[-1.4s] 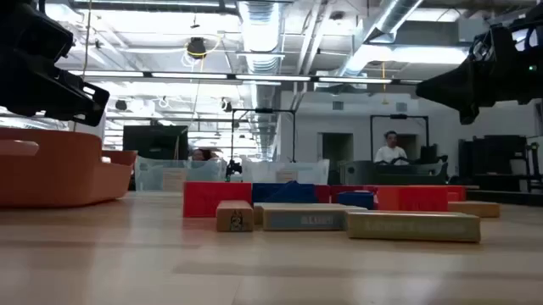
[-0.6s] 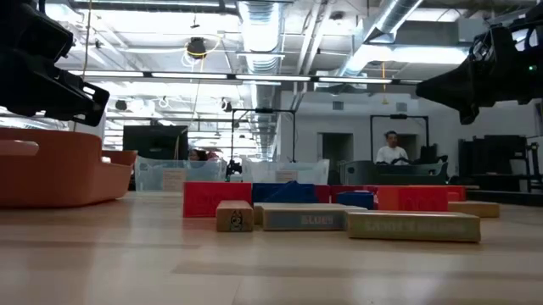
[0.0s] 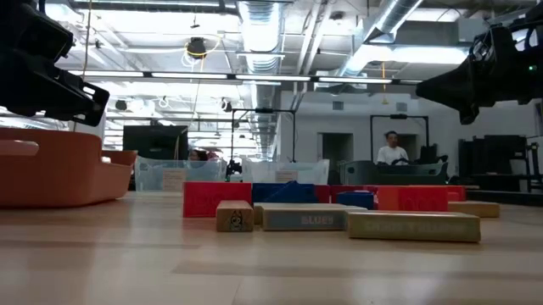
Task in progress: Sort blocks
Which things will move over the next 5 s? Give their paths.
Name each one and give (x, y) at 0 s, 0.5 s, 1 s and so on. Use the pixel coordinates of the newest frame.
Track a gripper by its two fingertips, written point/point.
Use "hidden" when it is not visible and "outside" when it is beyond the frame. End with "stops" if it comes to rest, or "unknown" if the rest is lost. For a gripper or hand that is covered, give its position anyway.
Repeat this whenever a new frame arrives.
robot's left gripper: (85, 117)/(77, 115) (85, 117)/(77, 115) (97, 92)/(89, 90) (140, 63)/(138, 61) (188, 79)/(188, 79) (223, 123)/(221, 116) (211, 165)/(214, 163) (201, 190)/(205, 194) (194, 189)/(194, 191) (124, 112)/(123, 113) outside
robot's right gripper: (417, 92)/(416, 98) (417, 92)/(416, 98) (417, 92)/(416, 98) (416, 78)/(415, 85) (411, 86)/(409, 93) (397, 82)/(392, 93) (394, 97)/(390, 109) (399, 86)/(392, 100) stops

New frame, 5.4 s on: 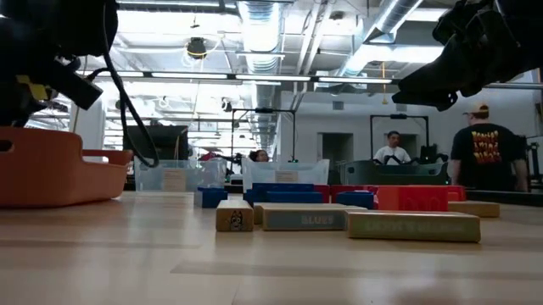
blue plastic block: (210, 197) (210, 197) (210, 197) (210, 197) (210, 197) (205, 168) (197, 132) (186, 148) (184, 180) (184, 186) (184, 186)
robot's left gripper: outside (146, 115)/(143, 114) (206, 152)/(198, 159) (215, 168)/(192, 177) (213, 197)/(184, 204) (195, 182)/(182, 185) (198, 129)/(193, 132) (183, 146)/(184, 148) (176, 177)/(179, 180) (194, 140)/(197, 142) (242, 112)/(229, 115)

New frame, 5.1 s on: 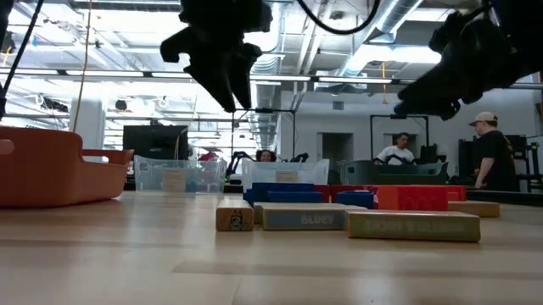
wooden block with cartoon dog: (234, 216) (234, 216) (234, 216) (242, 212) (245, 210) (242, 198) (264, 145) (272, 145) (279, 151) hidden hidden
wooden block with Bluey label: (314, 218) (314, 218) (314, 218) (317, 218) (323, 218) (328, 218) stops
wooden block with olive side: (297, 213) (297, 213) (297, 213) (297, 213) (293, 212) (280, 209) (274, 208) stops
blue plastic block: (283, 195) (283, 195) (283, 195) (283, 195) (276, 194) (265, 193) stops
blue plastic block: (294, 202) (294, 202) (294, 202) (294, 202) (287, 201) (274, 200) (269, 199) stops
blue plastic block: (259, 197) (259, 197) (259, 197) (259, 197) (259, 197) hidden (246, 197) stops
robot's left gripper: (246, 108)/(231, 111) (235, 134)/(207, 136) (244, 176)/(205, 180) (250, 188)/(210, 192) (238, 208)/(208, 211) (215, 200)/(202, 201) (262, 130)/(256, 129) (269, 145)/(266, 145) (277, 145)/(277, 147) (273, 145)/(272, 149) (276, 136)/(272, 138)
robot's right gripper: (398, 100)/(394, 114) (402, 121)/(401, 132) (401, 118)/(400, 130) stops

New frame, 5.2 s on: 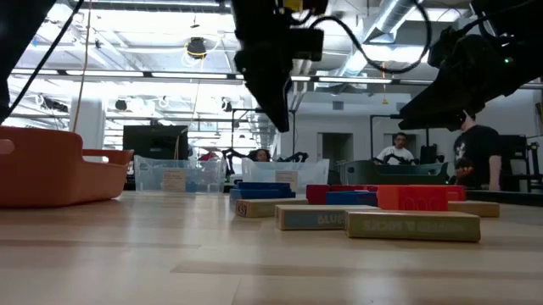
blue plastic block: (265, 193) (265, 193) (265, 193) (265, 193) (265, 193) (265, 193) (234, 180) (195, 163) (168, 157) (161, 170) (154, 180)
robot's left gripper: (282, 129)/(280, 129) (276, 156)/(280, 156) (273, 178)/(278, 178) (273, 180)/(277, 181) (274, 168)/(279, 168) (266, 198)/(269, 202) (264, 167)/(265, 169) (206, 119)/(208, 122) (169, 154)/(174, 157) (183, 128)/(189, 130) (121, 76)/(107, 61)

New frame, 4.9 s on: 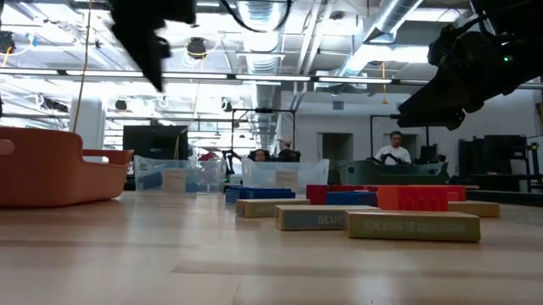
blue plastic block: hidden hidden hidden hidden hidden hidden (70, 123) (180, 152) (178, 171) (176, 183) (176, 183)
robot's left gripper: (158, 90)/(152, 81) outside outside outside outside outside (85, 131)/(76, 127) (180, 149)/(180, 152) (179, 157)/(184, 160) (193, 145)/(201, 149) (234, 148)/(229, 151)
robot's right gripper: (399, 110)/(397, 125) (392, 102)/(391, 115) (392, 89)/(388, 102) (388, 78)/(384, 91) (389, 81)/(386, 94) (389, 81)/(385, 94) (389, 79)/(385, 93) (389, 81)/(386, 95) (392, 91)/(389, 105) (393, 91)/(389, 105) (391, 75)/(387, 92)

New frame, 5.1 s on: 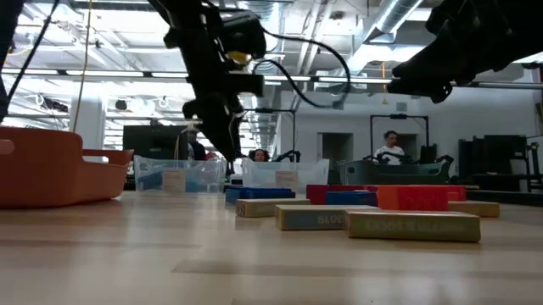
blue plastic block: (242, 196) (242, 196) (234, 176) (227, 156) (213, 163) (196, 177) (187, 185) stops
robot's left gripper: (237, 158)/(231, 161) (248, 177)/(234, 179) (236, 198)/(219, 199) (218, 170)/(210, 171) (189, 128)/(190, 131) (169, 154)/(175, 161) (234, 134)/(239, 135) (285, 147)/(295, 150) (279, 166)/(293, 170) (264, 176)/(279, 180) (264, 204)/(279, 207)
robot's right gripper: (393, 74)/(387, 90) (394, 75)/(388, 91) (397, 80)/(390, 96) (398, 83)/(391, 99) (402, 78)/(394, 96) (401, 79)/(394, 96) (401, 79)/(394, 97) (403, 77)/(395, 95) (412, 72)/(401, 92) stops

